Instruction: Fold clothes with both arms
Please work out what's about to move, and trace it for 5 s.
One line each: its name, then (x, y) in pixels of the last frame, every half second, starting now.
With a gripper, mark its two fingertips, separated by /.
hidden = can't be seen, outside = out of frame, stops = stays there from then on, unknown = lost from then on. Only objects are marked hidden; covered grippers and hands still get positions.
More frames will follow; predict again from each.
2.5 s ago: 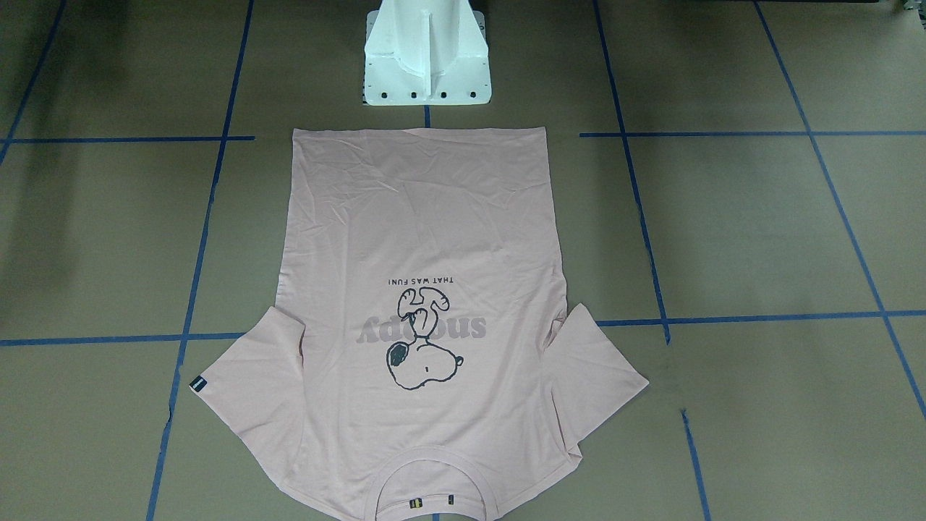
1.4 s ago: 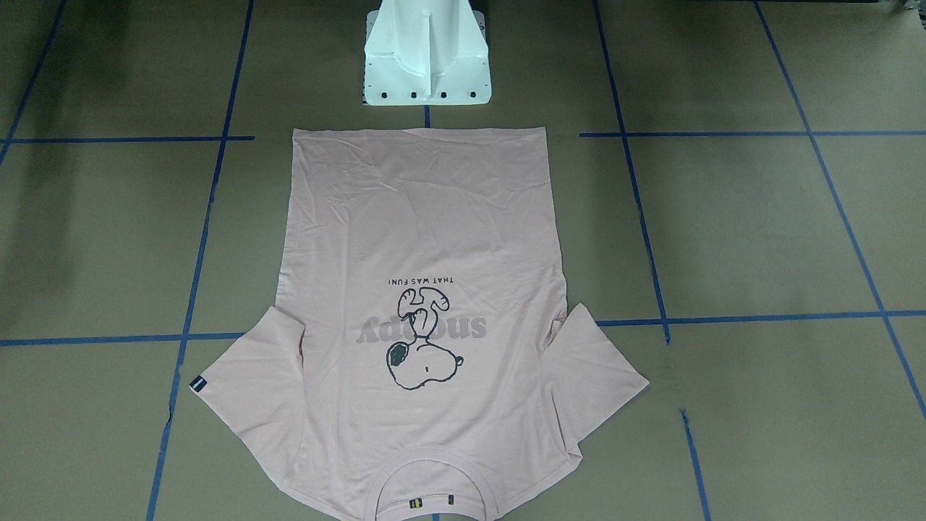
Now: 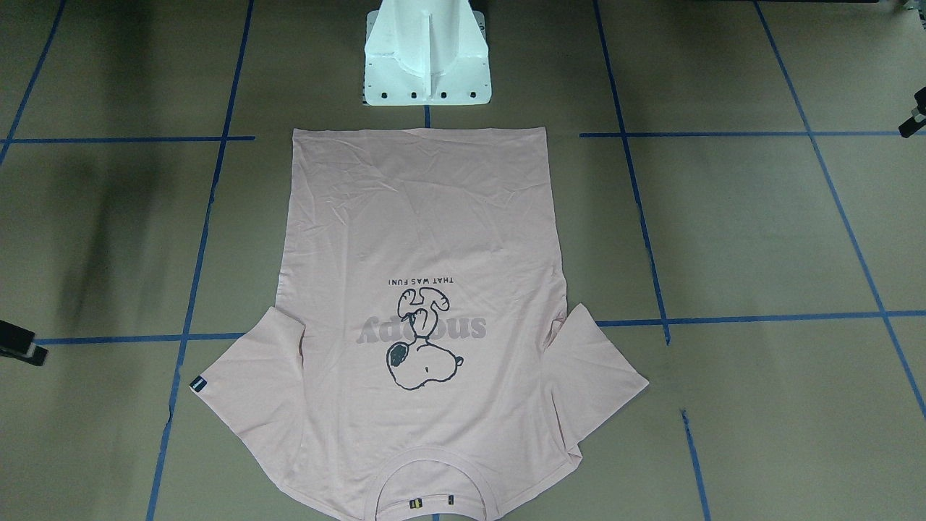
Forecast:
robot's left gripper: outside/(907, 139) outside/(908, 143) outside/(909, 146) outside/(909, 145) outside/(909, 144) outside/(907, 142) outside/(904, 140) outside/(904, 141) outside/(908, 176) (857, 282)/(803, 268) (734, 353)/(680, 345)
robot's right gripper: (43, 361)/outside (202, 391)/(151, 387) (226, 400)/(184, 393) (213, 396)/(178, 389) (198, 392)/(192, 391) (213, 392)/(212, 391) (279, 394)/(278, 393) (306, 403)/(305, 402) (334, 399)/(302, 392) (312, 362)/(259, 357) (250, 339)/(199, 337)

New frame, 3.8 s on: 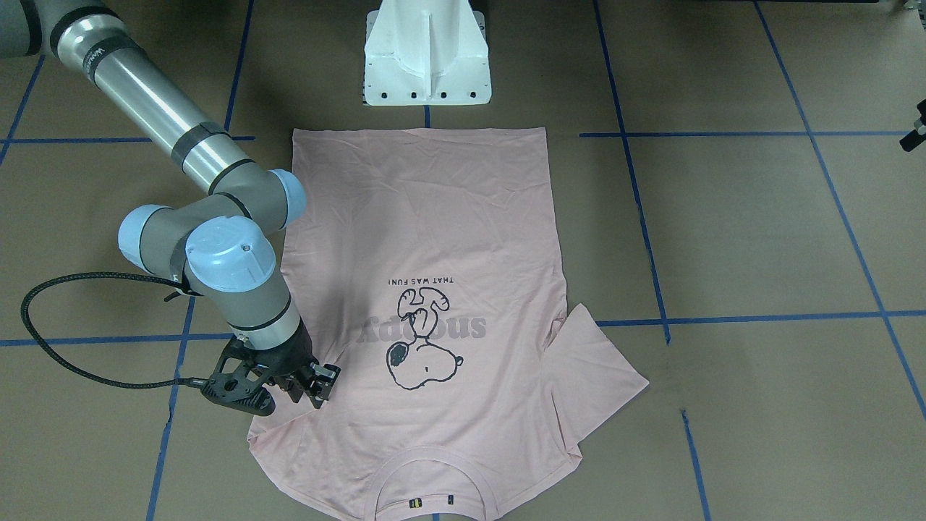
robot's left gripper: outside/(909, 155) (901, 254)/(849, 236) (778, 333)/(722, 323) (690, 378)/(642, 372) (670, 387)/(635, 383) (658, 390)/(625, 386) (643, 388)/(631, 387) (616, 382)/(615, 382) (544, 348)/(543, 348) (514, 359)/(513, 359) (507, 377)/(505, 377)
robot's right gripper: (321, 405)/(302, 400) (337, 372)/(284, 365) (266, 348)/(214, 344) (236, 329)/(186, 327) stops

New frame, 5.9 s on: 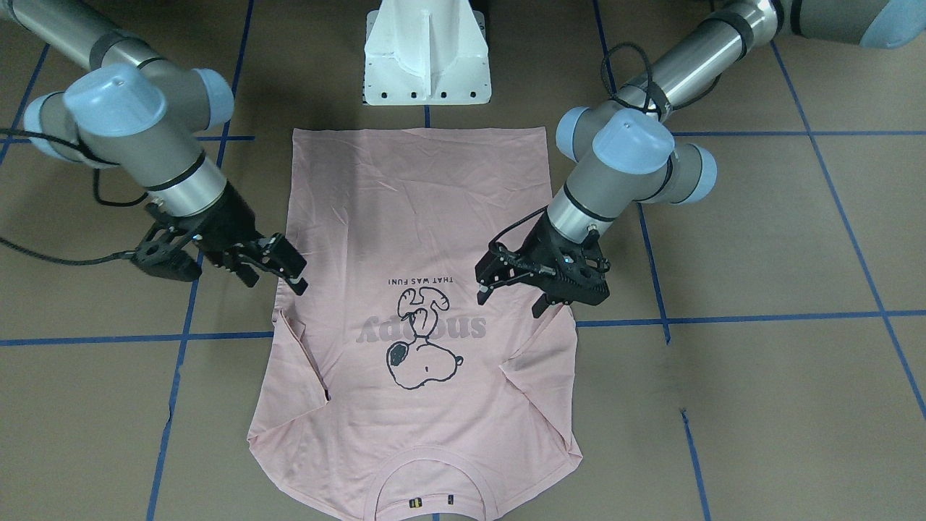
robot's left gripper: (530, 322)/(478, 309) (524, 269)/(477, 255) (534, 257)/(489, 246) (542, 251)/(497, 242) (543, 253)/(499, 244) (545, 255)/(501, 248) (556, 241)/(513, 235) (561, 167)/(523, 170) (556, 137)/(525, 145) (557, 131)/(529, 140) (553, 134)/(532, 141)
robot's right gripper: (301, 292)/(256, 286) (341, 191)/(305, 183) (342, 146)/(312, 136) (318, 140)/(293, 128) (312, 141)/(290, 130) (305, 140)/(298, 136) (306, 133)/(305, 133) stops

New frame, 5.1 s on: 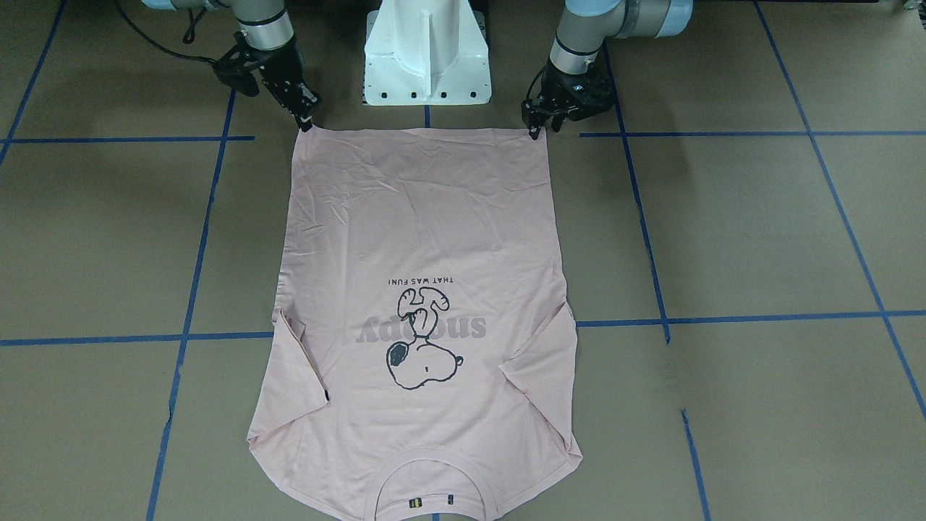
pink Snoopy T-shirt: (421, 330) (421, 330) (421, 329) (425, 314) (429, 300) (433, 317) (437, 338) (440, 356) stops
robot's left gripper: (553, 134)/(532, 141) (549, 135)/(533, 140) (535, 130)/(534, 130) (523, 84)/(523, 85) (531, 132)/(530, 133) (564, 251)/(563, 252) (608, 341)/(607, 341) (612, 380)/(611, 380) (615, 398)/(614, 398) (613, 397)/(607, 399) (606, 394)/(596, 397)
robot's right gripper: (307, 131)/(307, 131) (307, 131)/(307, 131) (307, 130)/(306, 130) (298, 111)/(297, 110) (298, 145)/(297, 145) (302, 271)/(301, 271) (284, 374)/(283, 373) (281, 410)/(280, 409) (279, 423)/(278, 423) (282, 427)/(279, 425) (304, 426)/(280, 412)

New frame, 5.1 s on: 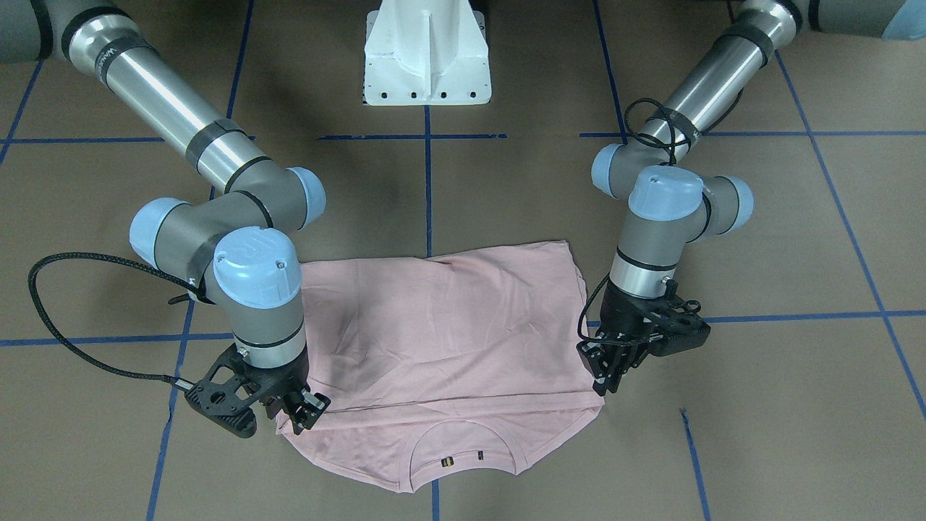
pink Snoopy T-shirt: (440, 359) (440, 359) (440, 359) (440, 359) (438, 356) (435, 349) (410, 296) (385, 242) (369, 207) stops
robot's left gripper: (606, 392)/(596, 395) (619, 370)/(608, 371) (618, 366)/(606, 368) (617, 366)/(605, 367) (616, 366)/(605, 367) (615, 366)/(603, 367) (605, 359)/(593, 360) (582, 321)/(564, 321) (556, 245)/(538, 247) (548, 216)/(527, 223) (537, 211)/(516, 219)
robot's right gripper: (306, 419)/(281, 405) (306, 317)/(279, 302) (310, 294)/(283, 278) (311, 287)/(286, 272) (302, 274)/(298, 271) (299, 253)/(298, 252) (299, 160)/(298, 159) (321, 71)/(320, 71) (329, 76)/(304, 68) (313, 105)/(280, 93) (309, 116)/(276, 102)

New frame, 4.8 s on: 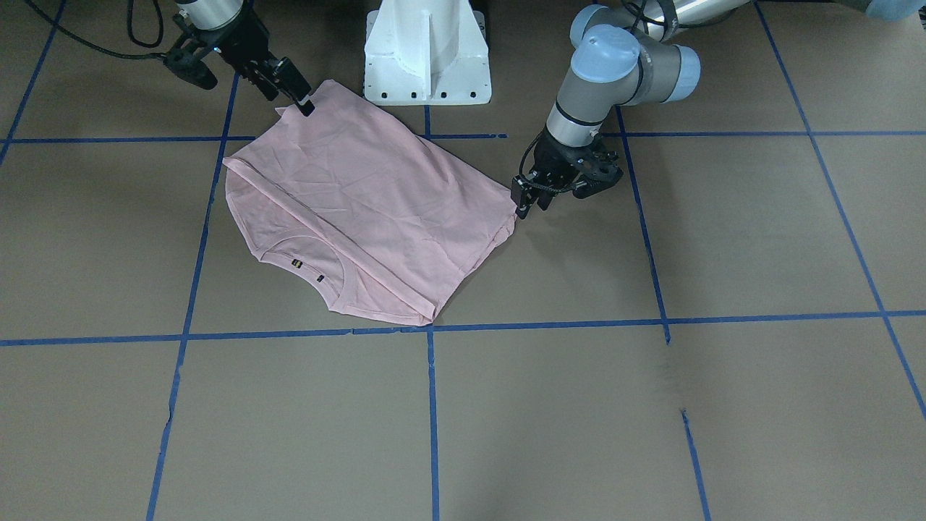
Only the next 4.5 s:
pink Snoopy T-shirt: (369, 207) (369, 207) (369, 207) (369, 207) (385, 221) (401, 235) (417, 263) (430, 288) (436, 296) (442, 303)
robot's left gripper: (540, 212)/(519, 220) (536, 208)/(515, 217) (522, 201)/(500, 208) (526, 206)/(504, 214) (518, 213)/(516, 214) (538, 245)/(538, 245) (541, 341)/(540, 342) (553, 418)/(552, 418) (562, 369)/(544, 371) (560, 317)/(543, 318)
robot's right gripper: (310, 114)/(277, 100) (308, 120)/(275, 105) (307, 124)/(274, 109) (306, 125)/(274, 110) (308, 124)/(275, 110) (307, 126)/(274, 112) (306, 130)/(274, 116) (314, 135)/(282, 122) (359, 160)/(326, 147) (389, 174)/(360, 160)

